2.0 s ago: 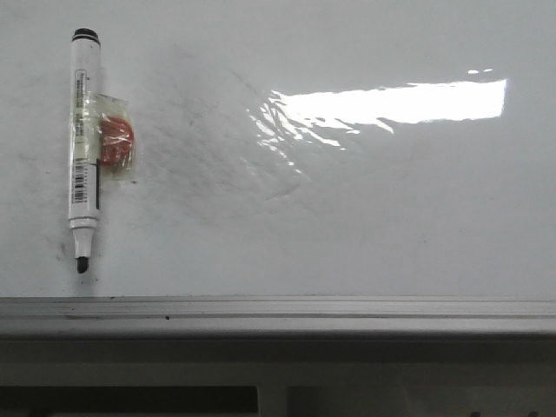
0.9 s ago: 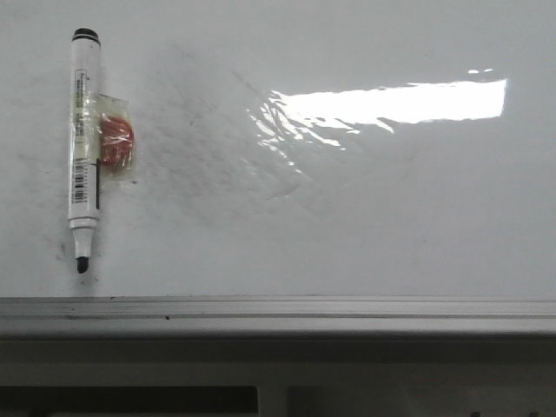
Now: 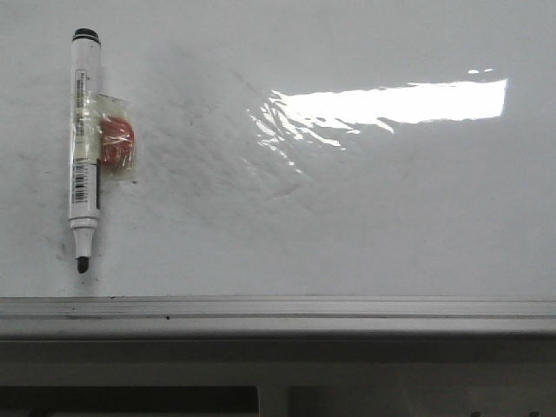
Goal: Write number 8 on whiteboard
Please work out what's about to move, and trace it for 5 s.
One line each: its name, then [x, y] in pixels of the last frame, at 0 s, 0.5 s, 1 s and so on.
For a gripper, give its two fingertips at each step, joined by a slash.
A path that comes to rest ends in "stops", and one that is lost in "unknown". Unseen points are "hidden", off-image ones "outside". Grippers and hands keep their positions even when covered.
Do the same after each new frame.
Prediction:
white marker with taped red magnet: [88, 146] [88, 146] [88, 146] [88, 146] [88, 146] [88, 146] [90, 145] [112, 140] [167, 131] [202, 123] [212, 126]
left black gripper: outside outside outside outside outside [54, 143]/[40, 139] [116, 180]/[95, 177] [122, 177]/[106, 168] [168, 186]/[147, 162] [202, 187]/[178, 151] [210, 193]/[188, 155]
right black gripper: outside outside outside outside outside outside outside outside [269, 19]/[344, 24] [233, 60]/[309, 63] [219, 75]/[274, 82]

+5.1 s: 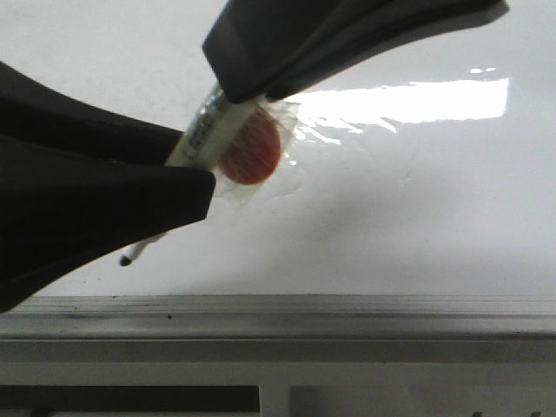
white marker with taped red magnet: [214, 127] [229, 64] [263, 14] [336, 49] [284, 49] [258, 22] [200, 100] [165, 93] [117, 109] [95, 144] [100, 147]
left black gripper: [211, 195]/[189, 156] [151, 65]/[118, 40] [87, 40]/[65, 27] [74, 35]/[54, 24] [77, 39]/[57, 28] [100, 70]/[77, 54] [175, 164]/[142, 127] [172, 167]/[140, 143] [132, 162]/[108, 154] [114, 191]/[95, 184] [103, 152]/[76, 159]
right black gripper: [219, 75]/[268, 83] [259, 5]/[299, 16] outside [372, 3]/[400, 10] [298, 10]/[331, 17] outside [198, 31]/[247, 41] [160, 22]/[222, 36] [133, 24]/[239, 41] [139, 31]/[245, 47] outside

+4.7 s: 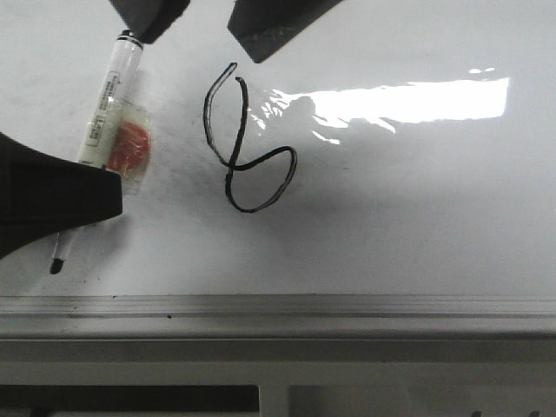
left black gripper: [120, 195]/[100, 187] [91, 123]/[59, 141] outside outside outside outside outside outside outside outside outside

